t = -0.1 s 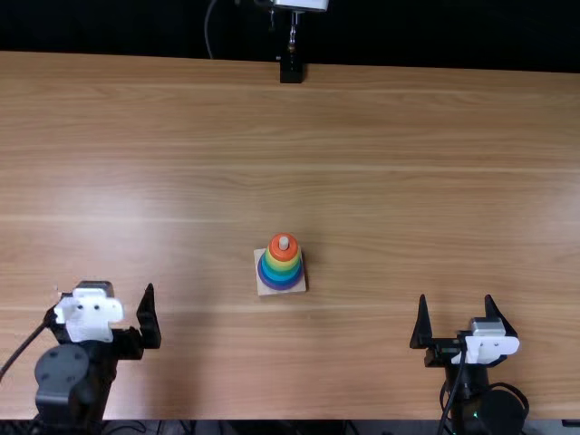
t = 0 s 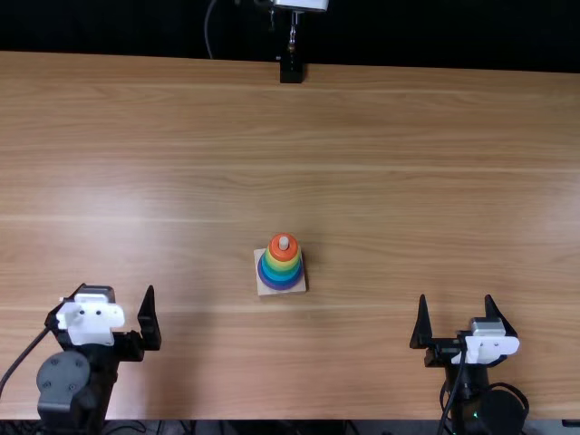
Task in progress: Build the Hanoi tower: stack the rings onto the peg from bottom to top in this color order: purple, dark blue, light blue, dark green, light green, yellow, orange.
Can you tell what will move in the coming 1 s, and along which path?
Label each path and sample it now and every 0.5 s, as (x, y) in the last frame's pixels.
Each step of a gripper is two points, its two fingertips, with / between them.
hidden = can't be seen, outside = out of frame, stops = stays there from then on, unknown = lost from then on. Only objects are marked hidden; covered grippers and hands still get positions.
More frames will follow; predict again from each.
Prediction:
left gripper: (84, 284)/(151, 285) (93, 292)/(157, 297) (91, 291)/(156, 295)

